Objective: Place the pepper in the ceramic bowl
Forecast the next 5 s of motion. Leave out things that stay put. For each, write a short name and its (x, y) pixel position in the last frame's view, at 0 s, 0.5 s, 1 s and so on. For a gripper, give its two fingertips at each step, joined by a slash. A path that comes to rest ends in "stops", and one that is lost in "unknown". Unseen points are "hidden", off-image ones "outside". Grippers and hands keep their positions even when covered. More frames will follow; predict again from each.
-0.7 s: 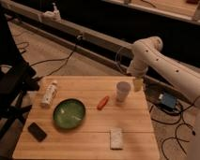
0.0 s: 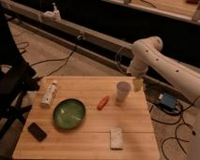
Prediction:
robot's right gripper: (136, 92)/(128, 75) (136, 92)/(128, 75) (136, 92)/(128, 75) (127, 93)/(119, 75) (113, 96)/(103, 77) (109, 104)/(97, 87) (107, 107)/(96, 90) (111, 107)/(101, 91) (111, 109)/(102, 94) (107, 111)/(101, 101) (107, 105)/(106, 103)

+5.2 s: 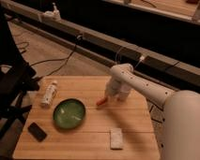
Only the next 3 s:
red pepper: (103, 101) (99, 95) (84, 100) (72, 107) (68, 112) (68, 115) (68, 116)
robot's right gripper: (107, 101)/(106, 100) (104, 95)/(103, 94) (88, 99)/(87, 98) (75, 107)/(73, 105) (77, 117)/(67, 109) (77, 117)/(64, 107) (77, 115)/(64, 105)

